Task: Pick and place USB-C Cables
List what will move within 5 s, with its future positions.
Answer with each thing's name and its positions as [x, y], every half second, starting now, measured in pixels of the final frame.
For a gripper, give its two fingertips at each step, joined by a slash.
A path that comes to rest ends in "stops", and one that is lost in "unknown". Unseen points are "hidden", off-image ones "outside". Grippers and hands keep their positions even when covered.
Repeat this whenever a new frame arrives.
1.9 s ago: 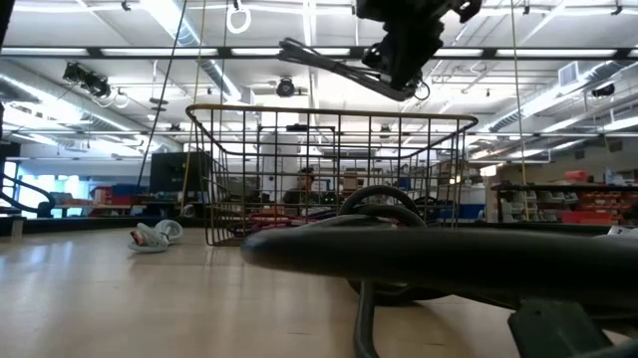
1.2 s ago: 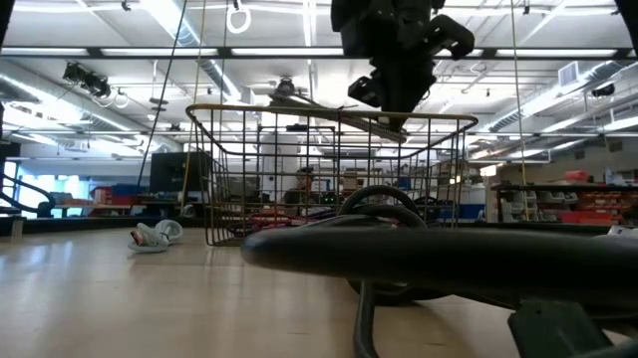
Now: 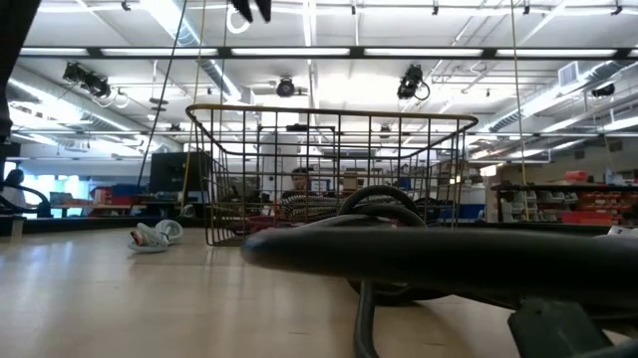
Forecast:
green braided cable: hidden hidden hidden hidden hidden hidden hidden [301, 132] [313, 115] [324, 97] [335, 118]
robot's left gripper: [252, 21]/[268, 21] [255, 82]/[273, 81] [273, 134]/[291, 133] [271, 163]/[288, 163] [247, 216]/[268, 218] [266, 232]/[287, 234] [277, 226]/[279, 226] [297, 138]/[299, 138] [319, 79]/[320, 78] [317, 83]/[318, 81] [319, 129]/[319, 128]

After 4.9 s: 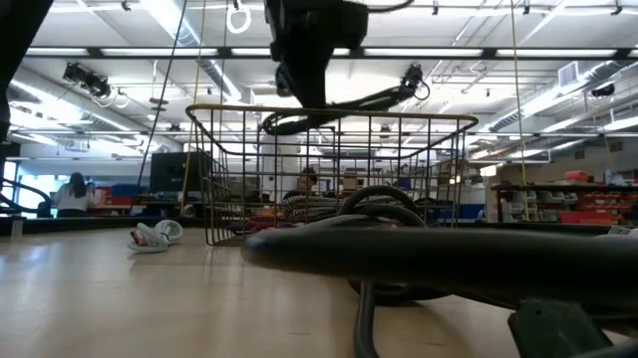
green braided cable: [337, 109] [331, 141] [325, 209] stops
robot's left gripper: [320, 117]/[321, 116] [317, 149]/[318, 148] [318, 152]/[321, 149] [329, 153]/[341, 147] [395, 125]/[408, 112] [412, 18]/outside outside outside stops
robot's right gripper: outside outside outside outside outside outside outside outside/[401, 11] [368, 78]/[371, 87] [355, 136]/[360, 144] [348, 185]/[355, 190]

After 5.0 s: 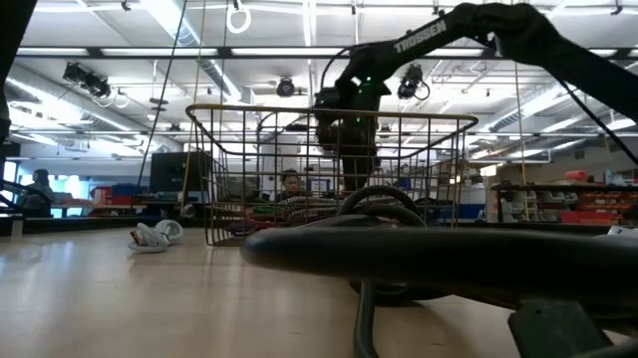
teal braided cable: hidden hidden hidden hidden hidden hidden hidden hidden hidden [341, 139] [366, 60]
robot's right gripper: [349, 189]/[355, 194] [337, 210]/[344, 213] [330, 206]/[340, 212] [360, 206]/[369, 213] [355, 202]/[362, 211] [362, 212]/[368, 215] [367, 224]/[375, 232] [363, 226]/[369, 232] [360, 229]/[361, 229] [350, 161]/[350, 161] [380, 63]/[380, 64]

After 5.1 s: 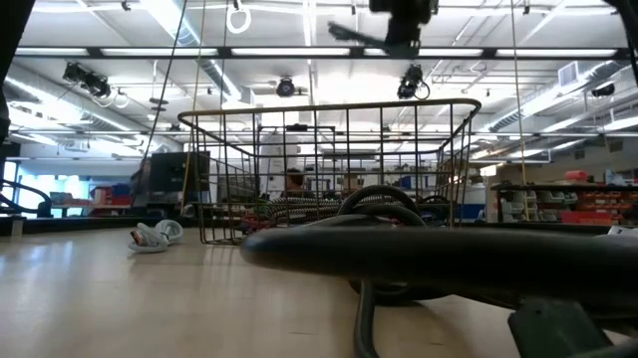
teal braided cable: [373, 41] [370, 47] [367, 53] [375, 95] [376, 124] [371, 165] [369, 193] stops
robot's left gripper: outside outside outside outside outside outside outside outside [274, 13]/[287, 5] [233, 47]/[254, 43] [142, 60]/[179, 57]
robot's right gripper: [386, 46]/[386, 47] [404, 1]/[404, 2] [394, 46]/[394, 47] [398, 107]/[398, 108] [398, 131]/[398, 132] [399, 128]/[395, 135] [379, 102]/[372, 113] [390, 56]/[388, 58] [431, 12]/[434, 14] outside [436, 8]/[439, 9]

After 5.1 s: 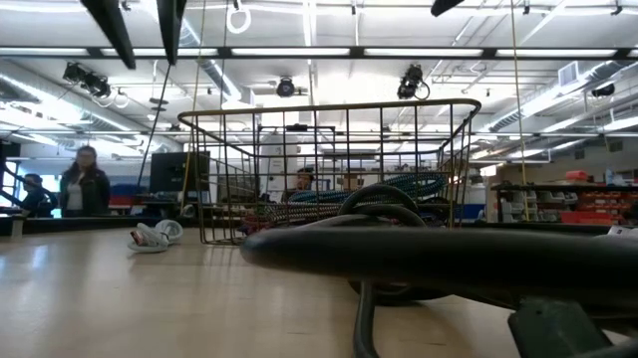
green braided cable: [321, 216] [321, 216] [321, 216] [325, 217] [326, 217] [326, 217] [326, 217] [329, 217] [331, 217] [331, 217] [337, 217]
white cable: [155, 237] [155, 237] [155, 237] [155, 237] [155, 237] [155, 237] [156, 237] [158, 237] [162, 231] [176, 200] [225, 40]
robot's left gripper: [137, 67]/[174, 64] [118, 140]/[163, 134] [117, 210]/[160, 203] [139, 217]/[179, 209] [112, 231]/[158, 222] [123, 238]/[167, 230] [127, 234]/[169, 228] [140, 231]/[180, 224] [138, 257]/[178, 251] [168, 208]/[173, 207] [213, 41]/[216, 40]
robot's right gripper: [431, 12]/[433, 14] [429, 26]/[432, 27] stops

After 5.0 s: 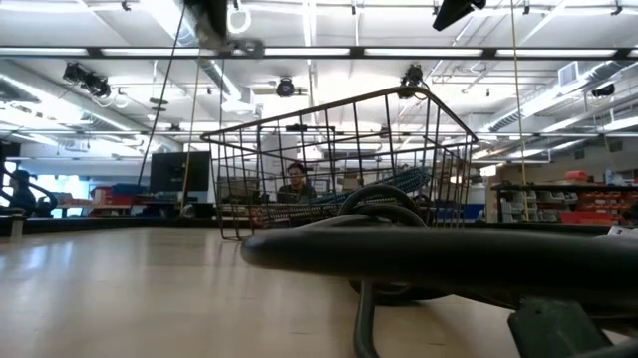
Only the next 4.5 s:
white cable: [225, 40] [288, 36] [337, 36] [343, 78] [343, 142] [337, 199] stops
robot's left gripper: [213, 41]/[216, 40] [274, 32]/[276, 31] [323, 37]/[323, 36] [323, 81]/[321, 80] [320, 136]/[318, 135] [337, 137]/[330, 134] [371, 79]/[371, 72] [323, 35]/[332, 31] [286, 40]/[298, 39] [285, 33]/[298, 33]
robot's right gripper: [433, 27]/[436, 28] [433, 27]/[437, 29] [434, 28]/[439, 31] [435, 29]/[440, 32] [434, 37]/[440, 41] [431, 48]/[436, 51] [432, 48]/[436, 50] [445, 55]/[450, 55] [457, 59]/[462, 59] [460, 61]/[465, 61]

